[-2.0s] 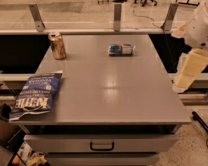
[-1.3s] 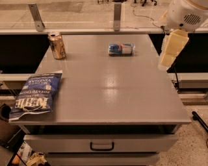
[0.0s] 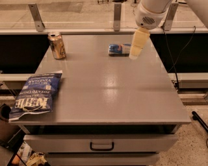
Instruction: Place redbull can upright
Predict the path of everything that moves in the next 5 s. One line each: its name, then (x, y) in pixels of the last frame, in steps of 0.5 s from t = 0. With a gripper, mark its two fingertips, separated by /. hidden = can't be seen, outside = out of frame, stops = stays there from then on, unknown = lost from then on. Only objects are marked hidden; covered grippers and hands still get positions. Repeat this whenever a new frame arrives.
white gripper with yellow fingers: (133, 57)/(135, 20) (131, 56)/(133, 23) (129, 56)/(131, 26) (127, 54)/(129, 28) (124, 53)/(126, 28) (122, 54)/(123, 30) (120, 58)/(121, 34) (117, 58)/(119, 35) (116, 58)/(118, 36) (117, 60)/(119, 39) (119, 59)/(121, 41)

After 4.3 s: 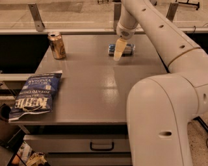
blue and silver Red Bull can: (122, 49) (122, 49) (122, 49) (122, 49) (121, 49) (123, 47) (127, 43) (131, 40) (134, 36) (138, 33) (141, 31)
white gripper with yellow fingers: (116, 59)/(118, 38) (119, 60)/(120, 40) (121, 57)/(122, 43) (121, 55)/(122, 46) (120, 54)/(121, 45) (121, 52)/(123, 43) (126, 48)/(127, 39) (130, 45)/(131, 36) (133, 41)/(135, 32) (136, 38)/(138, 28) (139, 36)/(142, 26)

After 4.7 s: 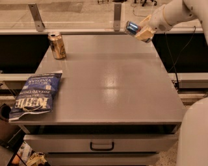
blue and silver Red Bull can: (139, 32) (142, 30) (145, 29) (146, 27) (144, 25) (141, 24) (139, 24) (140, 22) (142, 22) (142, 22) (141, 24)
white gripper with yellow fingers: (136, 37)/(140, 27) (140, 36)/(143, 25) (143, 35)/(147, 24) (144, 34)/(148, 23) (143, 31)/(147, 20) (139, 30)/(144, 19) (137, 30)/(142, 19) (138, 28)/(144, 17) (139, 27)/(145, 17) (139, 27)/(145, 18) (138, 29)/(144, 20)

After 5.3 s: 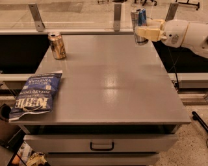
blue and silver Red Bull can: (139, 26) (139, 28) (139, 30) (138, 33) (135, 36) (134, 38) (133, 40) (133, 40) (133, 41) (134, 41) (135, 42)
white gripper with yellow fingers: (136, 30)/(143, 22) (136, 32)/(142, 25) (136, 35)/(142, 27) (134, 37)/(141, 30) (132, 40)/(139, 33) (131, 42)/(138, 35) (130, 43)/(137, 36) (130, 44)/(137, 37) (130, 44)/(137, 37) (131, 45)/(137, 38) (131, 46)/(138, 39)

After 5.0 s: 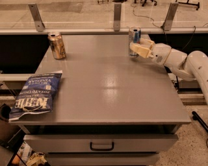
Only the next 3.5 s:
white gripper with yellow fingers: (131, 46)/(138, 39) (132, 46)/(139, 39) (133, 47)/(140, 40) (134, 47)/(141, 41) (134, 47)/(141, 41) (132, 48)/(139, 41) (129, 50)/(137, 42) (129, 55)/(142, 39)

